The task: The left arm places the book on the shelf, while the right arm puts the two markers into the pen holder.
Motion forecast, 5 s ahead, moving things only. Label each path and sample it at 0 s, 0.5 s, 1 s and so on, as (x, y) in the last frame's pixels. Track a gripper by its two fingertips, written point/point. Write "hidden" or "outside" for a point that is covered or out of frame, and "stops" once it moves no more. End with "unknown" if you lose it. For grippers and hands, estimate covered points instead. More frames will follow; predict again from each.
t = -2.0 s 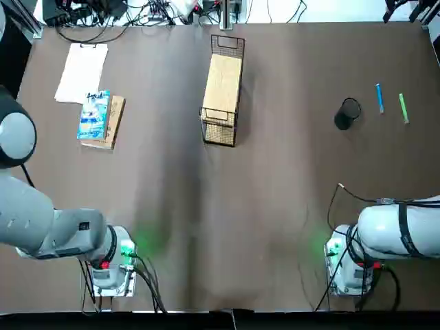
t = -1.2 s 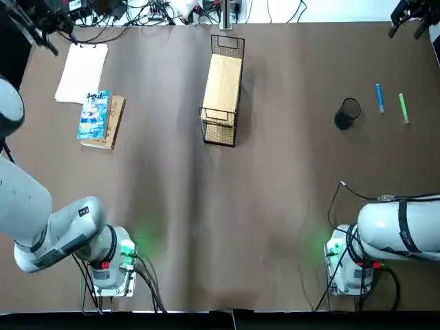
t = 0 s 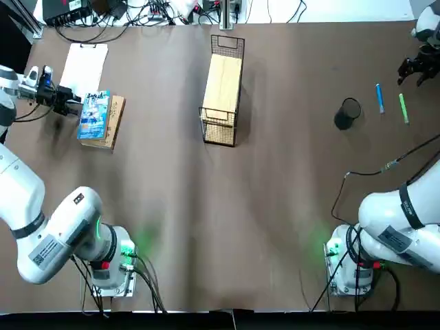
blue illustrated book: (94, 115) (94, 115) (94, 115) (96, 112) (96, 102) (112, 89) (148, 75) (182, 64) (204, 64) (212, 69) (212, 75)
blue marker: (379, 98) (379, 98) (379, 98) (379, 98) (377, 97) (366, 83) (356, 63) (361, 68) (353, 86) (349, 101) (348, 111)
left gripper: (78, 113)/(82, 100) (83, 113)/(86, 99) (85, 110)/(88, 103) (86, 103)/(88, 101) (83, 92)/(85, 90) (99, 79)/(101, 76) (136, 61)/(139, 58) (170, 49)/(173, 46) (193, 49)/(195, 46) (200, 55)/(202, 53) (200, 62)/(203, 59)
right gripper: (399, 84)/(418, 85) (382, 92)/(398, 94) (376, 94)/(389, 96) (376, 97)/(384, 98) (375, 95)/(379, 96) (363, 80)/(366, 81) (353, 58)/(356, 60) (360, 63)/(360, 66) (353, 82)/(354, 85) (353, 84)/(355, 88) (367, 71)/(370, 76)

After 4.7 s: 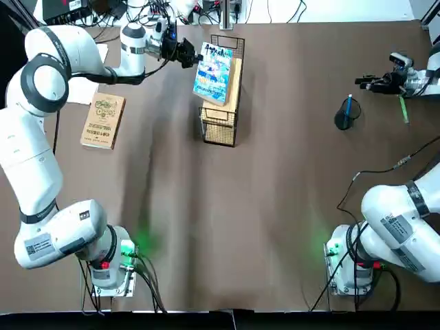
green marker: (404, 109) (404, 109) (404, 109) (404, 109) (404, 109) (404, 109) (404, 109) (396, 98) (381, 73) (367, 76) (356, 96)
left gripper: (201, 60)/(203, 57) (199, 63)/(202, 60) (202, 65)/(205, 59) (201, 71)/(204, 59) (195, 78)/(199, 62) (175, 79)/(180, 64) (143, 66)/(155, 55) (126, 56)/(142, 49) outside outside outside
right gripper: (355, 81)/(360, 87) (378, 63)/(379, 66) (402, 71)/(405, 74) (411, 80)/(419, 81) (408, 90)/(418, 91) (400, 100)/(408, 101) (400, 103)/(406, 104) (393, 90)/(397, 92) (377, 63)/(379, 65) (368, 65)/(368, 69) (358, 83)/(360, 87)

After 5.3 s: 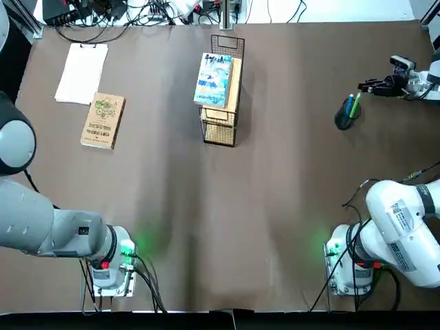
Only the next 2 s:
right gripper: (357, 86)/(362, 90) (368, 72)/(369, 75) (374, 59)/(377, 62) (373, 51)/(381, 55) (369, 41)/(388, 42)

